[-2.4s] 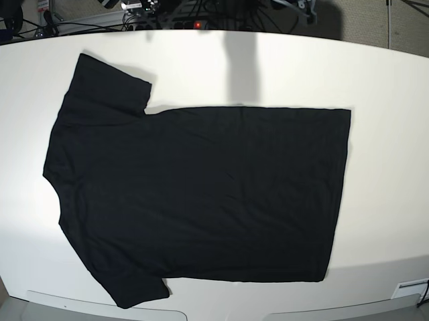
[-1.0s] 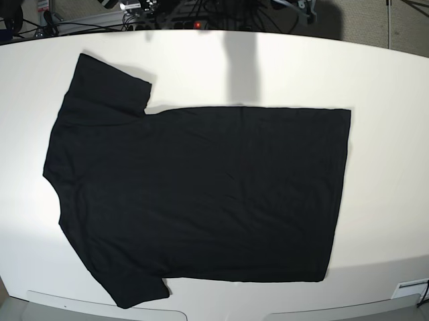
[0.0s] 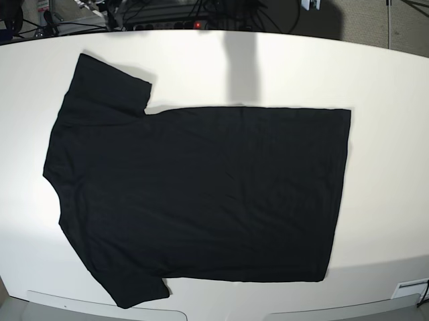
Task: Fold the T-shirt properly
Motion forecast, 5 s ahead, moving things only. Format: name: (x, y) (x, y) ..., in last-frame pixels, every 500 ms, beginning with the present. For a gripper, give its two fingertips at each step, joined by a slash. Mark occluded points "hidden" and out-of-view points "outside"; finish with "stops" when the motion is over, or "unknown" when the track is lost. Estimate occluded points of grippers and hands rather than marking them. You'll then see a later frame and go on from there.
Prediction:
robot's left gripper: outside outside (322, 9)/(313, 4) (346, 86)/(338, 78) (340, 94)/(332, 78) (337, 115)/(330, 99) (333, 124)/(328, 112) (327, 112)/(327, 110) (322, 111)/(321, 110) stops
robot's right gripper: (131, 8)/(126, 10) outside (75, 21)/(68, 26) (52, 74)/(45, 80) (51, 74)/(44, 80) (49, 71)/(42, 76) (48, 70)/(42, 75) (47, 76)/(33, 90) (58, 87)/(49, 104) (76, 82)/(71, 99) (92, 87)/(86, 104)

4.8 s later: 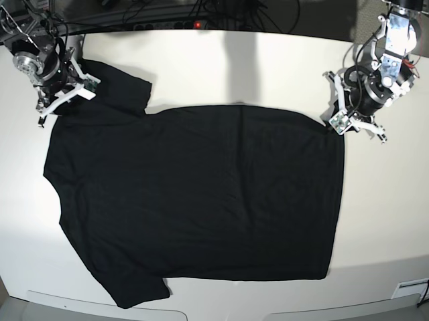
black T-shirt: (185, 189) (185, 189) (187, 178) (191, 157) (194, 148) (195, 152) (195, 160) (195, 167) stops
robot's left gripper: (321, 111)/(321, 110) (322, 111)/(321, 110) (320, 108)/(319, 107) (331, 69)/(330, 68) (365, 77)/(364, 76) (361, 117)/(360, 117) (338, 132)/(337, 131) (339, 129)/(337, 128) (348, 139)/(336, 131) (362, 154)/(354, 150) (326, 150)/(326, 150)
robot's right gripper: (87, 85)/(82, 103) (92, 92)/(91, 96) (79, 95)/(79, 95) (73, 51)/(73, 52) (71, 43)/(70, 44) (66, 113)/(65, 114) (64, 137)/(64, 137) (58, 127)/(57, 127) (72, 132)/(57, 142) (69, 148)/(56, 155) (80, 141)/(79, 142)

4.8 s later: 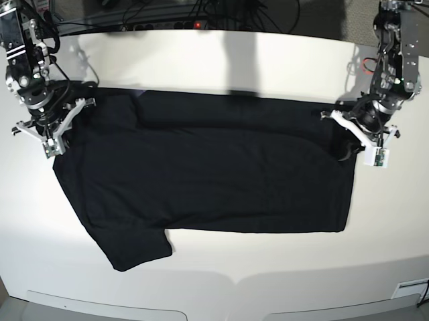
black T-shirt: (195, 167) (195, 167) (194, 154) (194, 127) (192, 112) stops
robot's left gripper: (332, 155)/(332, 155) (324, 136)/(324, 136) (326, 106)/(326, 106) (323, 68)/(323, 68) (323, 67)/(323, 67) (360, 143)/(359, 142) (358, 180)/(347, 177) (357, 175)/(348, 175) (333, 169)/(326, 169) (323, 172)/(322, 172) (319, 172)/(318, 172)
robot's right gripper: (75, 150)/(74, 150) (76, 125)/(76, 126) (88, 92)/(87, 93) (96, 63)/(95, 63) (71, 61)/(70, 62) (60, 118)/(60, 118) (71, 146)/(56, 151) (71, 158)/(55, 163) (69, 167)/(53, 171) (87, 193)/(75, 196) (84, 206)/(73, 207)

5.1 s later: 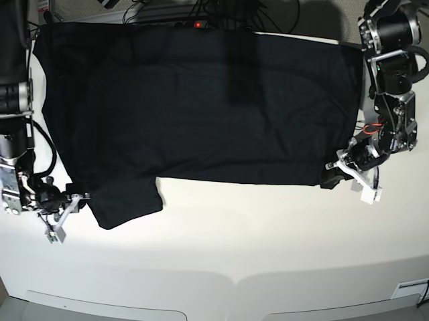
black T-shirt: (190, 112) (190, 112) (190, 112) (190, 113) (189, 110) (188, 107) (188, 102) (191, 89) (192, 82) (192, 79) (192, 78)
robot's left gripper: (319, 172)/(318, 172) (319, 172)/(318, 172) (319, 172)/(318, 172) (319, 172)/(318, 172) (321, 186)/(321, 186) (329, 173)/(328, 173) (332, 145)/(332, 145) (336, 134)/(336, 134) (340, 110)/(339, 109) (341, 98)/(339, 97) (352, 102)/(335, 96)
robot's right gripper: (90, 208)/(78, 210) (95, 206)/(83, 209) (91, 199)/(80, 200) (90, 196)/(89, 196) (82, 218)/(81, 218) (59, 191)/(59, 191) (73, 176)/(73, 177) (49, 136)/(49, 136) (28, 112)/(28, 112) (43, 90)/(35, 91) (42, 129)/(29, 130)

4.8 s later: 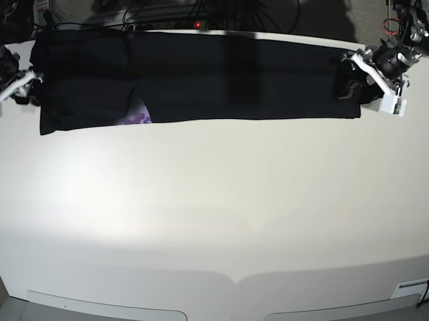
black T-shirt: (192, 78) (192, 78) (192, 78) (225, 82) (248, 87) (240, 87) (229, 86) (228, 86) (227, 87) (225, 90) (225, 90)
robot's left gripper: (349, 101)/(332, 94) (355, 95)/(339, 91) (335, 84)/(329, 83) (368, 100)/(365, 100) (402, 112)/(400, 112) (308, 100)/(306, 99) (260, 97)/(258, 96) (255, 102)/(241, 93) (315, 107)/(299, 100) (320, 102)/(305, 98) (320, 102)/(305, 97)
robot's right gripper: (42, 111)/(29, 112) (60, 138)/(47, 140) (74, 158)/(60, 161) (131, 149)/(118, 156) (184, 129)/(172, 139) (186, 143)/(173, 153) (185, 145)/(173, 155) (185, 149)/(172, 159) (165, 143)/(153, 152) (132, 105)/(117, 118) (130, 87)/(116, 96)

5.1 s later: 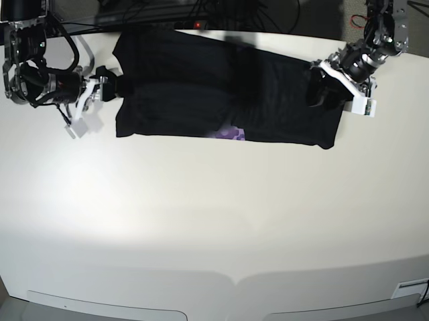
black T-shirt: (225, 90) (225, 90) (225, 90) (222, 98) (239, 102) (257, 106) (279, 110) (291, 114) (295, 119) (298, 116) (300, 115)
robot's left gripper: (320, 102)/(305, 97) (320, 102)/(305, 98) (320, 102)/(305, 98) (319, 102)/(304, 97) (304, 95)/(290, 89) (305, 99)/(290, 90) (319, 99)/(304, 91) (319, 100)/(304, 91) (358, 113)/(341, 103) (363, 115)/(346, 105) (384, 119)/(367, 111)
robot's right gripper: (130, 93)/(117, 99) (135, 82)/(126, 85) (153, 86)/(144, 88) (129, 105)/(128, 105) (139, 117)/(137, 118) (220, 120)/(219, 121) (304, 128)/(303, 130) (346, 125)/(344, 127) (345, 144)/(343, 146) (360, 120)/(358, 122) (390, 125)/(378, 147)

